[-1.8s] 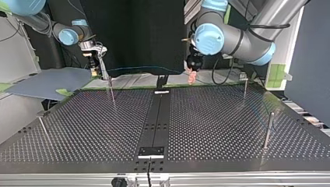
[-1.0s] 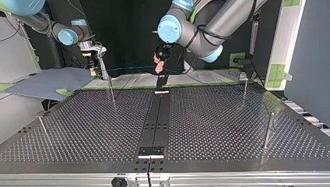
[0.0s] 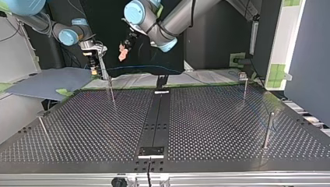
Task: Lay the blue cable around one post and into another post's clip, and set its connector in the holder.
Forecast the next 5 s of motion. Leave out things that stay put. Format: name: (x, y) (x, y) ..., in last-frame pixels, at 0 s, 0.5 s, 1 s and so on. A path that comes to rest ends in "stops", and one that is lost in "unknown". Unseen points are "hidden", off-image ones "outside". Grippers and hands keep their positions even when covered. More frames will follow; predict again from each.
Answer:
robot's left gripper: (124, 51) (140, 63) (138, 56) (139, 55) (136, 59) (134, 58) (126, 66) (128, 70) (130, 70) (131, 75) (131, 76)
robot's right gripper: (96, 71) (95, 71) (95, 71) (96, 71) (96, 71) (96, 71) (95, 71) (95, 71) (94, 72) (94, 72) (90, 74)

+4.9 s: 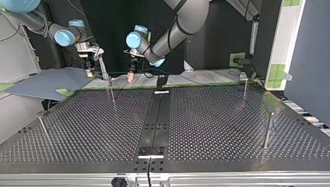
blue cable with connector: (203, 85) (201, 86) (199, 88) (198, 88) (199, 89) (199, 91) (198, 93) stops
robot's left gripper: (131, 76) (132, 75) (130, 76) (130, 75) (129, 77) (130, 83) (130, 85) (130, 86) (133, 90) (132, 88) (127, 88)
robot's right gripper: (91, 73) (84, 76) (80, 77) (78, 76) (80, 75) (79, 77) (78, 80) (75, 84) (74, 86) (77, 84) (78, 84)

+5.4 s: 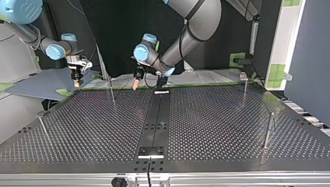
blue cable with connector: (198, 93) (198, 92) (198, 92) (198, 92) (198, 92) (198, 92) (198, 92) (197, 92) (195, 92) (190, 93) (190, 93)
robot's left gripper: (136, 82) (139, 77) (133, 73) (129, 73) (128, 74) (129, 76) (130, 76) (126, 77) (131, 74) (136, 76) (152, 89)
robot's right gripper: (79, 83) (80, 83) (80, 83) (80, 83) (80, 83) (80, 82) (81, 82) (78, 85) (71, 84) (60, 89) (64, 86)

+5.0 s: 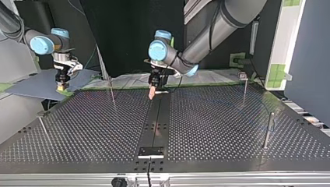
robot's left gripper: (152, 89) (156, 86) (184, 87) (202, 82) (221, 77) (238, 80) (265, 98) (277, 104) (267, 106) (273, 107) (265, 105)

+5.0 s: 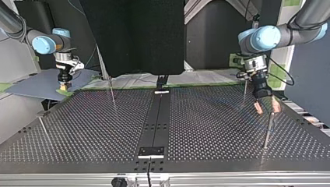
blue cable with connector: (190, 93) (190, 93) (190, 93) (187, 94) (178, 97) (172, 98) stops
robot's left gripper: (265, 105) (265, 106) (263, 106) (262, 106) (261, 106) (261, 106) (260, 106) stops
robot's right gripper: (66, 86) (66, 86) (67, 87) (64, 87) (51, 92) (30, 101) (39, 103) (40, 106) (40, 107) (43, 108) (43, 111)

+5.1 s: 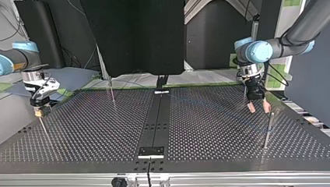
robot's left gripper: (258, 106) (257, 106) (257, 106) (257, 106) (257, 106) (257, 106) (256, 105) (256, 105) (252, 101) (254, 99) (255, 91)

